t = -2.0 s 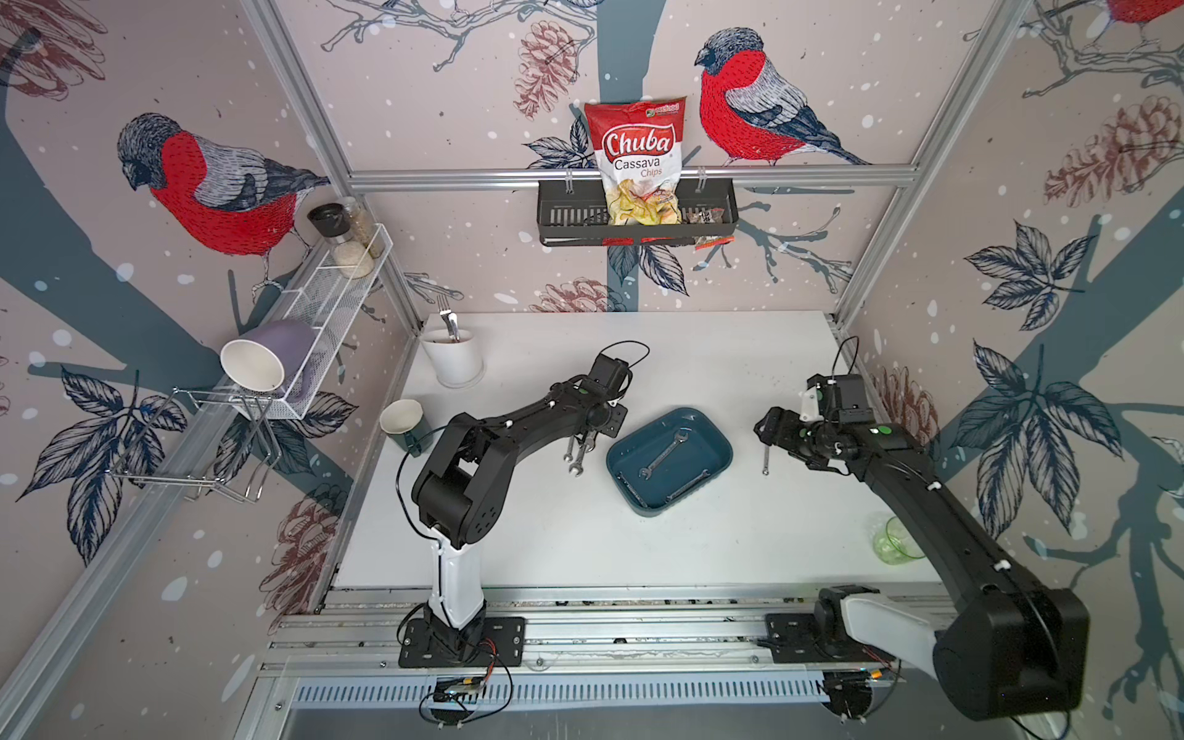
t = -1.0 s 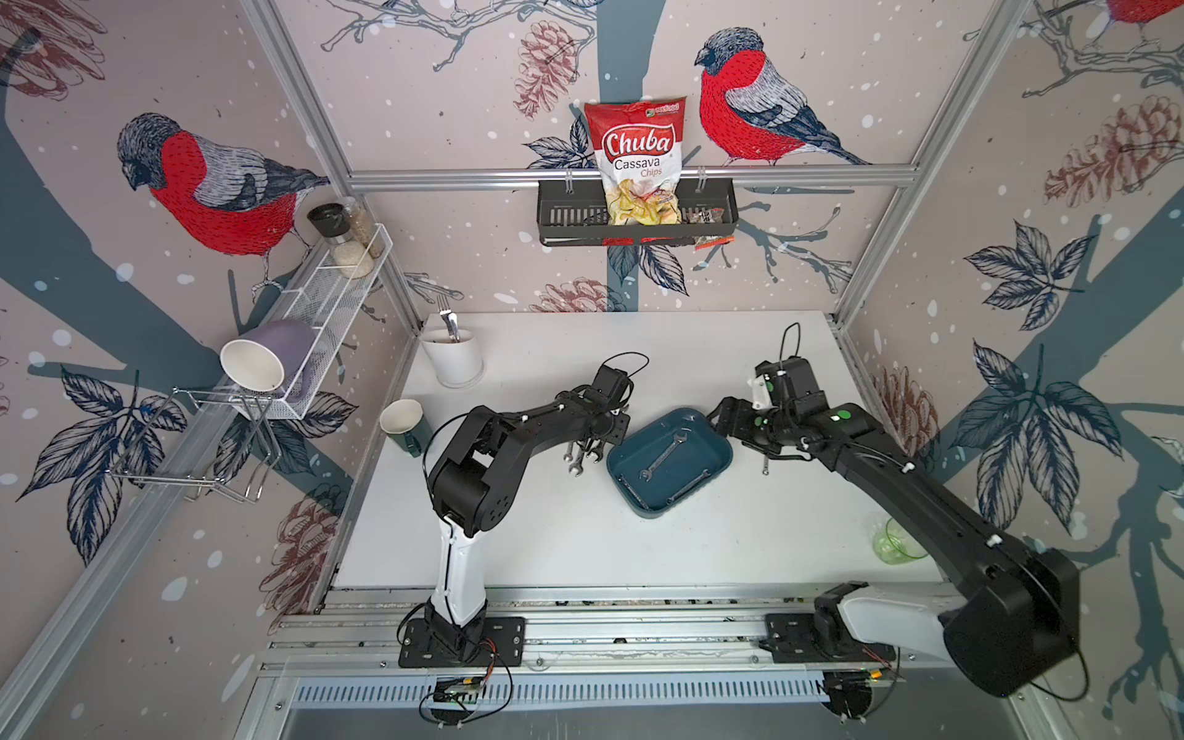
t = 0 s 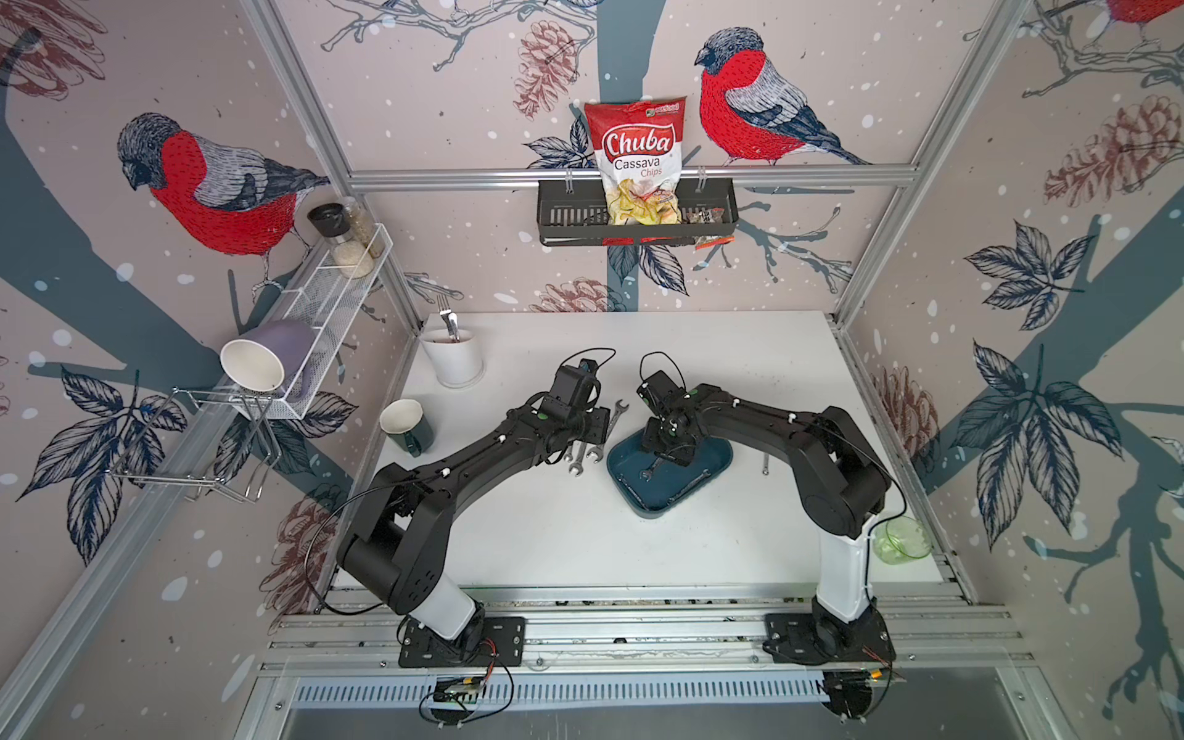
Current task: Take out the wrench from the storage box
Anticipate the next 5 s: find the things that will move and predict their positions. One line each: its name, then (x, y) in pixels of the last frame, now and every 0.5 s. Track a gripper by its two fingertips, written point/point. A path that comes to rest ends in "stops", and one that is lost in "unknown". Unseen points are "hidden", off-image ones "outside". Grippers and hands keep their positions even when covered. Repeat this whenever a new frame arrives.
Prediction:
large silver wrench: (664, 453) (664, 453) (662, 451) (680, 450) (691, 434) (730, 424) (746, 429) stops
right gripper: (653, 451)/(670, 459) (660, 451)/(670, 457) (659, 446)/(668, 448) (674, 439)/(683, 439) (685, 421)/(694, 421) (723, 401)/(733, 403) (751, 416)/(758, 422) (747, 420)/(755, 425) stops

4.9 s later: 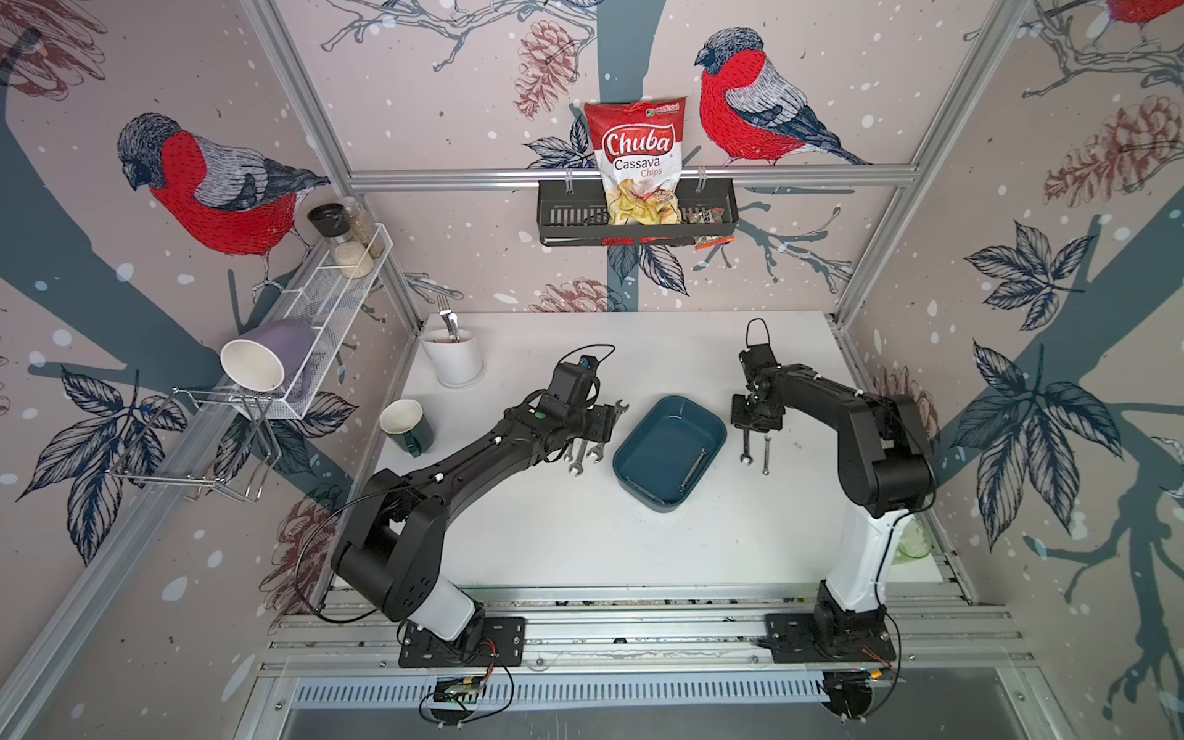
small silver wrench: (694, 468) (694, 468) (693, 467) (686, 461) (679, 446) hidden hidden hidden hidden hidden hidden
left gripper: (585, 435)/(601, 438) (646, 450)/(660, 457) (672, 466)/(685, 475) (670, 462)/(683, 470) (659, 454)/(672, 461) stops

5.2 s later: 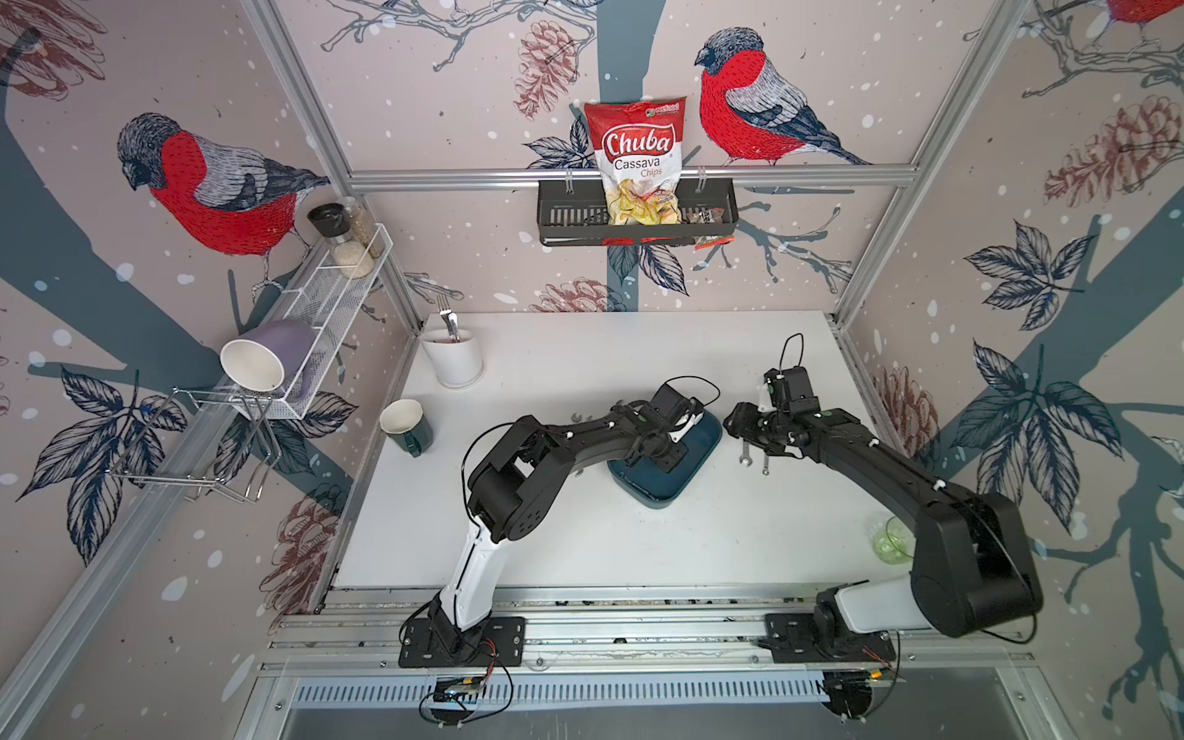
left gripper: (659, 457)/(672, 464) (660, 450)/(673, 457) (664, 457)/(677, 464) (662, 452)/(675, 459) (661, 450)/(674, 458) (665, 453)/(678, 461) (667, 451)/(680, 459) (661, 440)/(674, 448) (654, 430)/(667, 437) (656, 439)/(669, 446) (664, 456)/(677, 463)

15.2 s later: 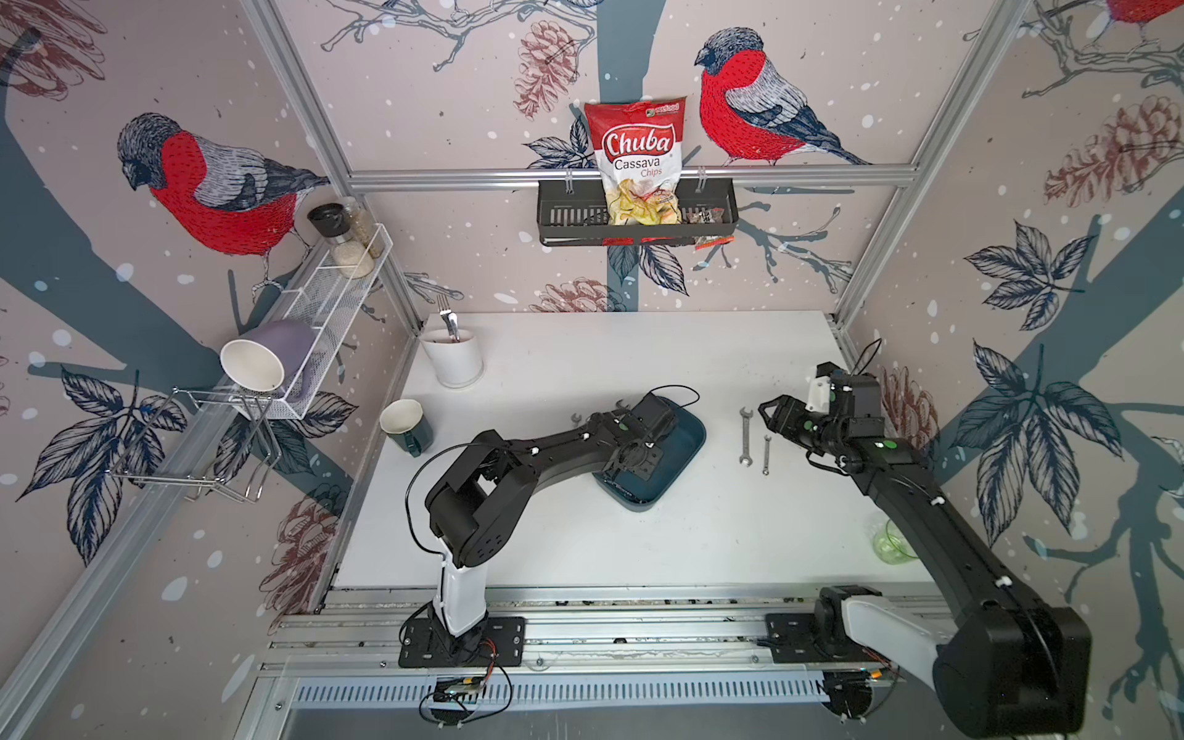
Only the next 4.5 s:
small silver wrench: hidden (648, 455) (648, 455) (648, 455) (648, 455) (648, 455) (649, 451) (683, 438) (729, 422) (733, 440)
left gripper: (633, 466)/(646, 474) (634, 458)/(649, 465) (612, 447)/(628, 452) (579, 441)/(596, 444) (559, 443)/(575, 445) (560, 444)/(577, 446) (561, 444)/(577, 446) (561, 443)/(578, 445) (562, 442)/(579, 444) (582, 450)/(599, 453)
right gripper: (758, 411)/(768, 427) (756, 412)/(766, 428) (706, 410)/(715, 426) (658, 428)/(670, 438) (641, 454)/(656, 456) (643, 457)/(654, 457) (645, 450)/(654, 450) (679, 435)/(689, 435) (725, 418)/(734, 418) (729, 436)/(738, 436)

